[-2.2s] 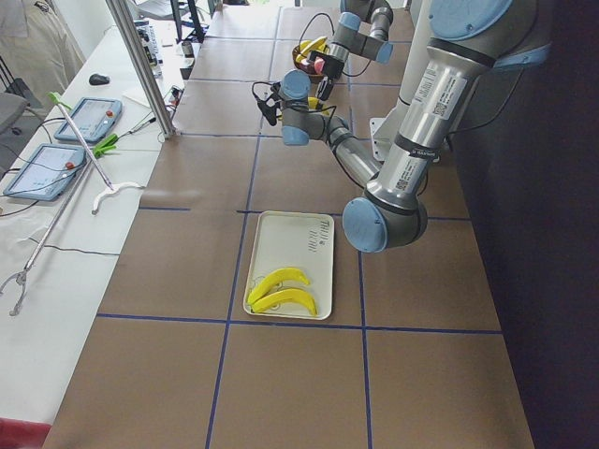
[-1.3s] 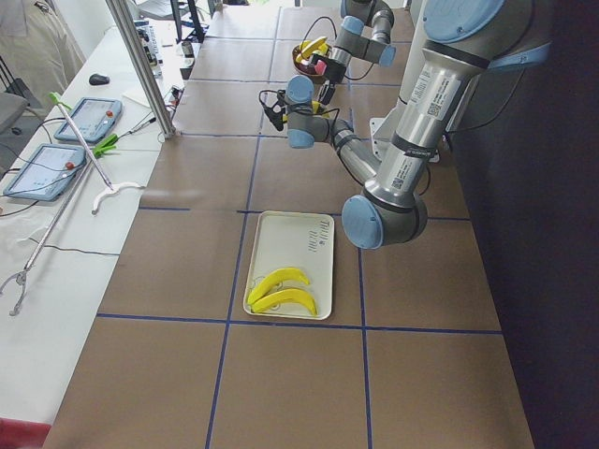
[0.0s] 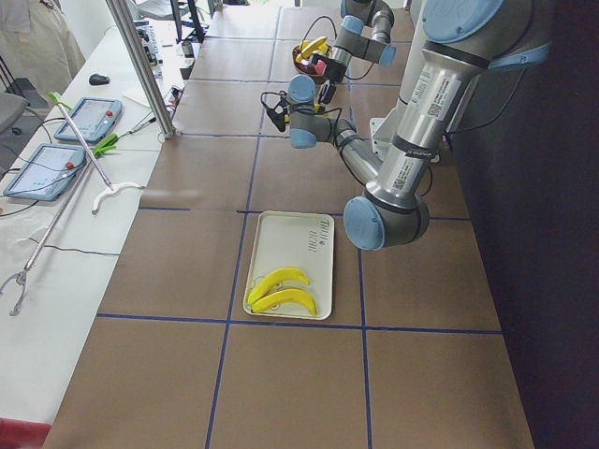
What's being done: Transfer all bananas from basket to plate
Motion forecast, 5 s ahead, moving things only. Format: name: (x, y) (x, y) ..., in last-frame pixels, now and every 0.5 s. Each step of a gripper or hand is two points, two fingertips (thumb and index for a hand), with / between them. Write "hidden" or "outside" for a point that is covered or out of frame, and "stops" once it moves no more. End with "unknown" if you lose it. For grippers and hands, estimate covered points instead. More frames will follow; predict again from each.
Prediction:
yellow banana: (306, 110) (303, 135) (299, 159) (296, 183) (288, 216) (279, 249) (274, 269) stops
hand on the left: outside outside outside (114, 32)/(107, 39) (101, 38)/(95, 46) (88, 44)/(83, 54) (74, 45)/(71, 55) (62, 38)/(60, 48) (58, 46)/(55, 56) (56, 51)/(52, 61) outside
robot's left gripper: (295, 121)/(290, 114) (294, 125)/(288, 118) (282, 146)/(277, 139) (284, 187)/(278, 180) (279, 241)/(273, 234) (270, 274)/(263, 267) (268, 276)/(251, 257) (273, 232)/(258, 209) (288, 205)/(276, 181) (293, 203)/(282, 180) (295, 203)/(284, 180)
robot's right gripper: (319, 112)/(316, 111) (322, 105)/(318, 104) (313, 92)/(311, 88) (309, 80)/(306, 72) (310, 77)/(306, 69) (310, 76)/(306, 68) (311, 74)/(307, 67) (315, 63)/(310, 54) (322, 48)/(316, 39) (320, 42)/(313, 32) (319, 40)/(312, 29)

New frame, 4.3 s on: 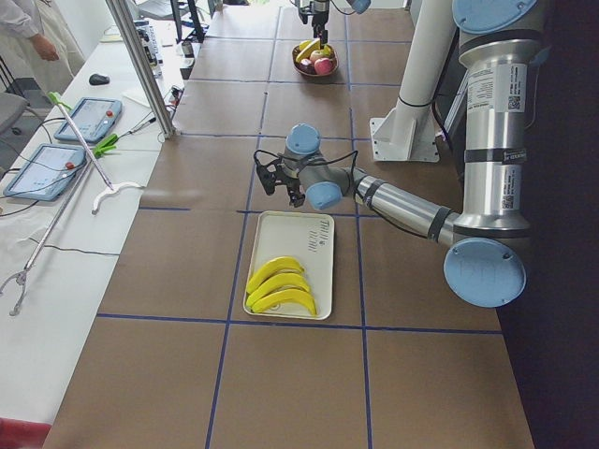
yellow banana: (310, 48) (310, 48) (310, 48) (310, 48) (310, 48) (310, 48) (308, 43) (306, 38) (299, 42) hidden hidden
robot's left gripper: (292, 203)/(281, 180) (294, 203)/(284, 180) (295, 203)/(284, 180) (295, 203)/(284, 180) (295, 204)/(284, 181) (295, 203)/(284, 180) (295, 202)/(284, 179) (295, 201)/(285, 178) (295, 185)/(286, 162) (295, 168)/(285, 145) (294, 145)/(281, 127)
robot's right gripper: (321, 46)/(315, 36) (319, 40)/(312, 28) (319, 42)/(312, 31) (320, 46)/(314, 36) (320, 47)/(317, 41) (320, 47)/(317, 42) (320, 45)/(317, 40) (313, 35)/(311, 31) (307, 38)/(304, 35) (299, 53)/(295, 50) (299, 77)/(296, 74)

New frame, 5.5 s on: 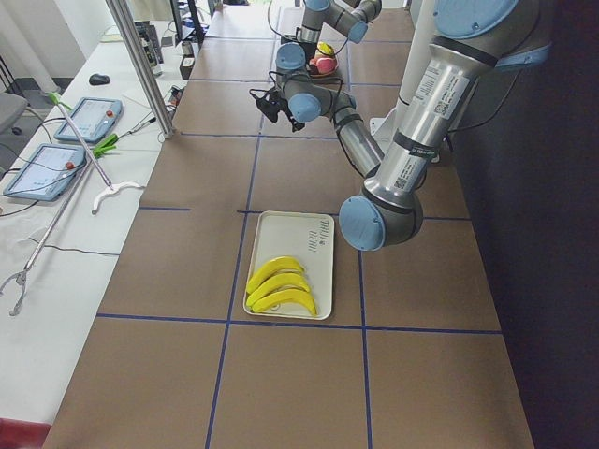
yellow banana: hidden (295, 104) (295, 106) (294, 109) (294, 111) (294, 113) (295, 116) (295, 123) (298, 146) (302, 176) (292, 202)
hand on the left: outside outside outside outside outside outside outside (150, 9)/(145, 14) (133, 17)/(126, 24) (111, 28)/(100, 37) outside
robot's left gripper: (294, 130)/(278, 113) (291, 116)/(272, 102) (288, 112)/(270, 98) (292, 117)/(273, 104) (292, 119)/(275, 108) (286, 118)/(279, 114) (286, 120)/(280, 116) (286, 127)/(279, 123) (287, 145)/(280, 140) (290, 181)/(284, 175) (285, 213)/(279, 208)
robot's right gripper: (298, 88)/(296, 84) (299, 100)/(297, 96) (299, 109)/(297, 105) (299, 110)/(297, 105) (299, 110)/(297, 105) (300, 110)/(297, 105) (302, 109)/(298, 101) (303, 103)/(299, 94) (304, 84)/(299, 75) (298, 67)/(291, 58) (297, 56)/(288, 47)

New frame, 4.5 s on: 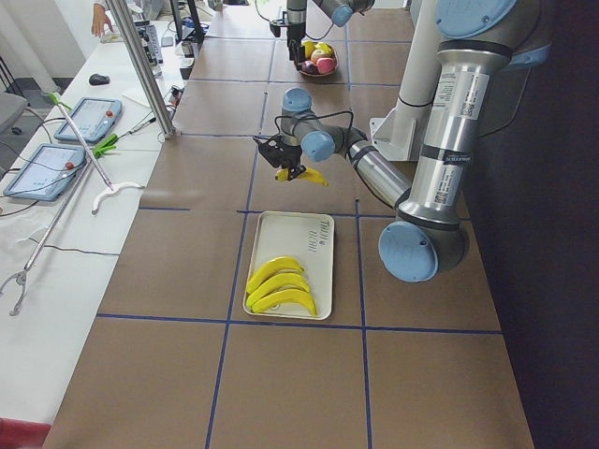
yellow banana: (302, 175) (293, 201) (283, 227) (275, 248) (275, 248) hidden hidden hidden hidden hidden hidden
robot's left gripper: (290, 179)/(284, 173) (285, 212)/(279, 206) (275, 240)/(270, 234) (268, 258)/(258, 241) (265, 274)/(260, 246) (267, 307)/(275, 276) (275, 315)/(284, 283) (275, 317)/(284, 284) (277, 318)/(286, 285) (282, 319)/(290, 286) (283, 319)/(291, 286)
robot's right gripper: (299, 68)/(292, 59) (297, 56)/(288, 48) (298, 52)/(289, 44) (300, 50)/(291, 42) (300, 39)/(291, 31) (302, 19)/(292, 12) (306, 9)/(299, 2) (311, 1)/outside stops

